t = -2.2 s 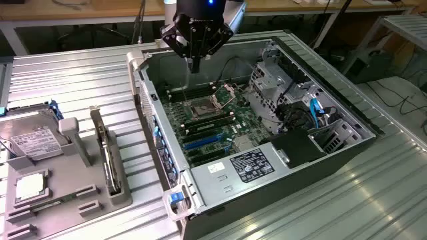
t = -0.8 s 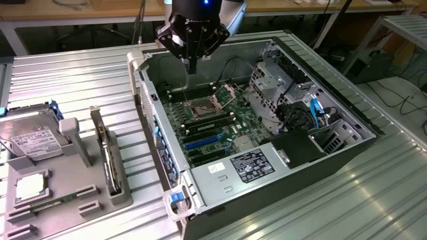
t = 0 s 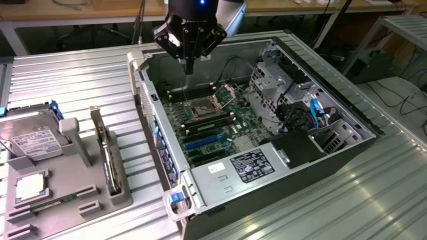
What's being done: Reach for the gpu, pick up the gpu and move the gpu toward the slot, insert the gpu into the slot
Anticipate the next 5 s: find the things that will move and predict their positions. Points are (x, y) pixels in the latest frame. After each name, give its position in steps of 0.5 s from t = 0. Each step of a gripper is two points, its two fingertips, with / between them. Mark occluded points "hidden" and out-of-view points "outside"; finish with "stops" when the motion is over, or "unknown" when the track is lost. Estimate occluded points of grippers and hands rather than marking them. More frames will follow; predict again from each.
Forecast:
gripper: (189, 70)/(189, 70) (187, 71)/(187, 71) (186, 71)/(186, 71) (185, 71)/(185, 71) (184, 71)/(183, 71) (182, 71)/(182, 71) (181, 72)/(181, 72) (180, 72)/(179, 72) (178, 72)/(177, 72) (174, 73)/(174, 73) (169, 74)/(169, 74)

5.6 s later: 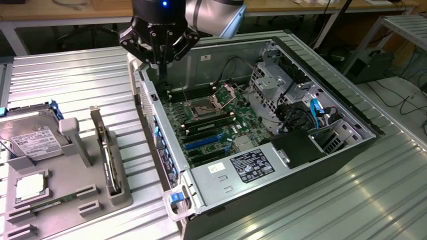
gripper: (164, 75)/(163, 75) (159, 76)/(159, 76) (156, 77)/(156, 77) (153, 77)/(153, 78) (149, 78)/(149, 78) (147, 79)/(146, 79) (144, 79)/(144, 79) (141, 80)/(140, 80) (137, 81)/(137, 81) (134, 82)/(133, 82) (130, 82)/(129, 82)

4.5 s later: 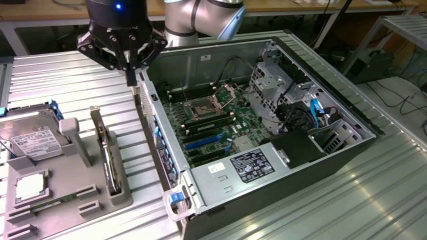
gripper: (134, 82)/(133, 82) (130, 82)/(129, 82) (126, 83)/(126, 83) (123, 84)/(122, 84) (119, 85)/(118, 85) (116, 86)/(115, 86) (111, 88)/(111, 88) (108, 89)/(107, 89) (105, 89)/(105, 90) stops

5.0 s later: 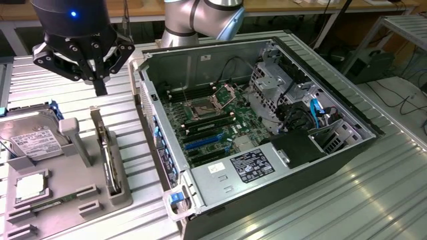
gripper: (102, 91)/(102, 91) (99, 93)/(98, 94) (96, 100)/(96, 101) (89, 104)/(89, 104) (85, 106)/(85, 106) (85, 106)/(85, 106) (85, 106)/(85, 106) (88, 106)/(83, 107) (98, 103)/(71, 109) (102, 102)/(67, 111) (103, 106)/(69, 114)

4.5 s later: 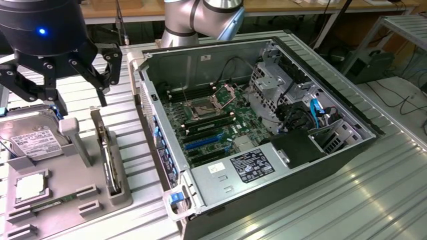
gripper: (102, 102)/(67, 111) (103, 106)/(69, 114) (103, 109)/(69, 117) (104, 113)/(70, 122) (106, 120)/(72, 129) (107, 125)/(73, 134) (109, 128)/(76, 136) (109, 127)/(77, 136) (110, 131)/(79, 139) (112, 134)/(81, 143) (113, 139)/(83, 148)

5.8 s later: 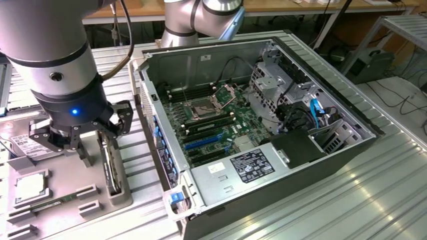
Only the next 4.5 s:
gripper: (115, 145)/(86, 153) (116, 147)/(87, 156) (117, 150)/(89, 158) (118, 152)/(90, 161) (118, 154)/(91, 163) (119, 156)/(92, 165) stops

